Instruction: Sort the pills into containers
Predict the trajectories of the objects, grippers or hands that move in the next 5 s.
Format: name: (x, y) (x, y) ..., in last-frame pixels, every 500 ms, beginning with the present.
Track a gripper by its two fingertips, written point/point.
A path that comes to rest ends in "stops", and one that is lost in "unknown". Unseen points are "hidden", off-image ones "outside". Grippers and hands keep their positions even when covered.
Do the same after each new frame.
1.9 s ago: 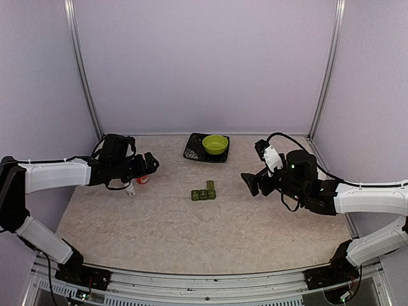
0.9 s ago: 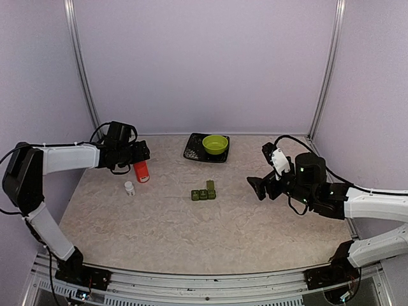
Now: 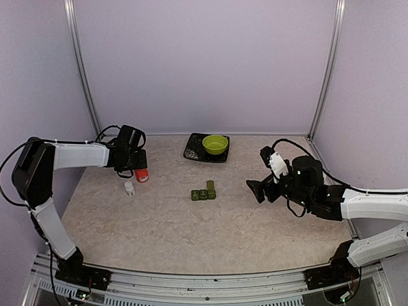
red pill bottle: (142, 172) (163, 172) (186, 174) (212, 182) (234, 191) (233, 193) (235, 191) (237, 188) (237, 187) (238, 182) (238, 172)
red bottle cap: hidden hidden (181, 161) (203, 168) (222, 176) (219, 178) (219, 177) (219, 176) (220, 174) (221, 167) (224, 157)
robot's left gripper: (132, 162)/(144, 161) (140, 161)/(152, 159) (175, 160)/(187, 162) (204, 170)/(212, 175) (225, 174)/(227, 187) (223, 173)/(222, 190) (224, 175)/(224, 193) (224, 169)/(224, 187) (224, 168)/(225, 186) (223, 163)/(227, 178) (222, 156)/(232, 163)
robot's right gripper: (248, 181)/(270, 166) (245, 184)/(265, 167) (238, 194)/(252, 172) (244, 201)/(247, 171) (242, 209)/(237, 181) (246, 209)/(230, 186) (249, 201)/(230, 182) (241, 203)/(226, 187) (238, 199)/(227, 188) (235, 193)/(228, 181) (232, 179)/(234, 167)

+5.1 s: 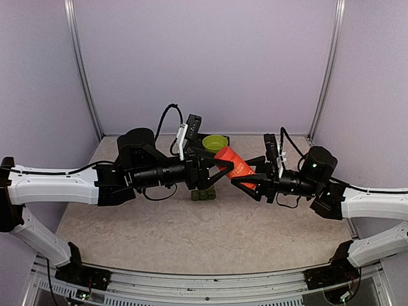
red pill bottle: (238, 171) (231, 178) (231, 180) (234, 173) (239, 168) (228, 180) (229, 180) (231, 184) stops
red bottle cap: (224, 156) (216, 164) (214, 166) (220, 159) (224, 152) (213, 165) (214, 165) (214, 170) stops
robot's left gripper: (222, 157)/(233, 165) (216, 146)/(226, 155) (225, 155)/(231, 163) (222, 156)/(230, 164) (217, 157)/(225, 165) (217, 146)/(224, 155) (225, 154)/(230, 164) (218, 155)/(221, 169) (217, 156)/(219, 173) (214, 157)/(216, 174) (214, 158)/(216, 173)
robot's right gripper: (232, 179)/(235, 166) (228, 187)/(229, 174) (224, 188)/(225, 176) (227, 180)/(231, 169) (232, 173)/(237, 162) (225, 190)/(227, 177) (225, 188)/(226, 175) (227, 194)/(226, 181) stops

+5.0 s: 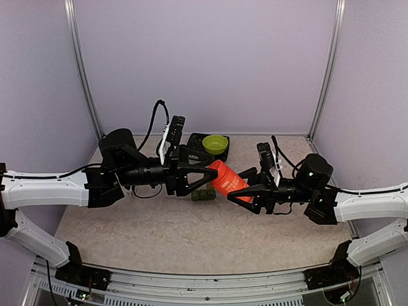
red pill bottle: (231, 184) (232, 183) (233, 181) (236, 177) (239, 173) (241, 171) (245, 173) (253, 170) (259, 171) (256, 176) (254, 179)
red bottle cap: (215, 170) (216, 168) (217, 166) (220, 163) (223, 161) (224, 159) (223, 160) (207, 155) (181, 168) hidden hidden
robot's left gripper: (214, 159)/(217, 173) (215, 162)/(217, 173) (215, 160)/(219, 169) (216, 160)/(222, 163) (219, 159)/(229, 157) (220, 160)/(230, 155) (222, 157)/(232, 150) (206, 152)/(217, 144) (166, 171)/(179, 169) (159, 186)/(172, 185) (161, 189)/(173, 188)
robot's right gripper: (228, 194)/(226, 181) (229, 193)/(227, 180) (228, 190)/(228, 177) (229, 185)/(233, 172) (232, 183)/(239, 167) (233, 179)/(242, 164) (238, 180)/(248, 164) (243, 180)/(254, 165) (251, 178)/(262, 164) (248, 185)/(257, 169) (246, 188)/(255, 173)

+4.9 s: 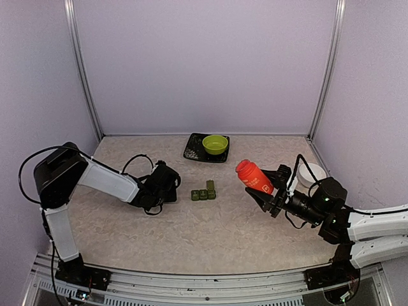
red pill bottle: (255, 178) (251, 182) (244, 184) (234, 187) (226, 189) (223, 190) stops
robot's left gripper: (160, 190)/(173, 189) (159, 189)/(176, 187) (155, 181)/(179, 178) (154, 178)/(178, 175) (155, 184)/(179, 182) (157, 187)/(180, 184) (158, 187)/(181, 184) (158, 187)/(182, 184) (159, 189)/(183, 186) stops
robot's right gripper: (247, 187)/(257, 172) (244, 191)/(253, 177) (239, 192)/(247, 179) (228, 194)/(235, 182) (224, 198)/(230, 187) (222, 200)/(228, 190) stops

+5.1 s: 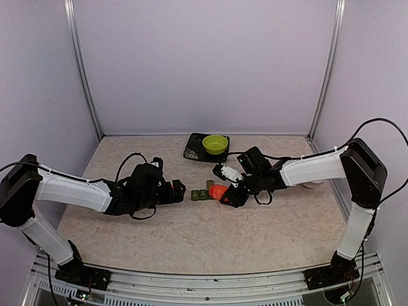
robot's left gripper: (161, 191)/(185, 188) (161, 192)/(185, 189) (162, 193)/(185, 191) (163, 194)/(186, 191) (163, 195)/(186, 192) (163, 197)/(186, 194) (163, 198)/(186, 195) stops

